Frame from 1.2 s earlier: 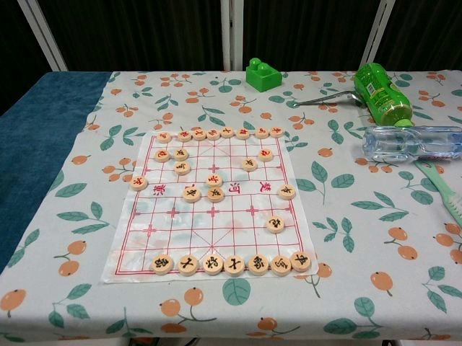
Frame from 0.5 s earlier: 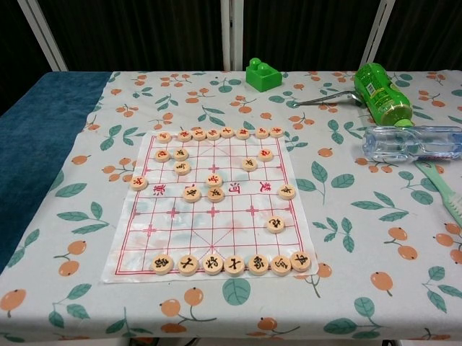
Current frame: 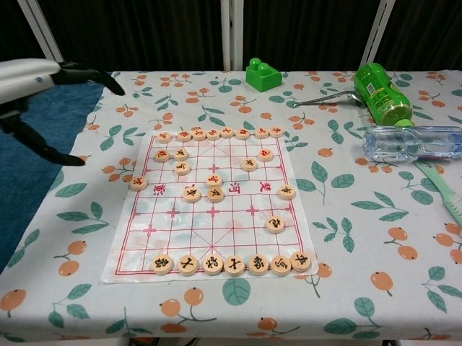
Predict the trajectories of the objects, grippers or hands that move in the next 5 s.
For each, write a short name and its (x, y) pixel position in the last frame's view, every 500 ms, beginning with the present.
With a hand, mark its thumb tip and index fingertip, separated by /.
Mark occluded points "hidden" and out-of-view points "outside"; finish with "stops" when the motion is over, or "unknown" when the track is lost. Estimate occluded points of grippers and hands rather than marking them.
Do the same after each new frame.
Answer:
round wooden chess piece with black character: (182, 168) (182, 168) (182, 168) (182, 168) (182, 168) (182, 167) (185, 166) (205, 155) (209, 156) (211, 155) (214, 154)
silver and black robot hand: (84, 163)/(123, 94) (157, 172)/(188, 124) (173, 177)/(196, 145) (176, 181)/(193, 157) (180, 179)/(193, 160) (181, 176)/(192, 163) (185, 174)/(193, 162) (204, 164)/(213, 151) (208, 165)/(216, 152) (210, 163)/(220, 150) (213, 161)/(224, 147)

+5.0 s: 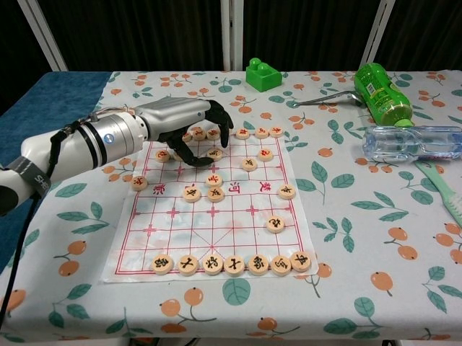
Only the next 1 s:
silver and black robot hand: (213, 161)/(224, 147) (196, 136)/(220, 105) outside

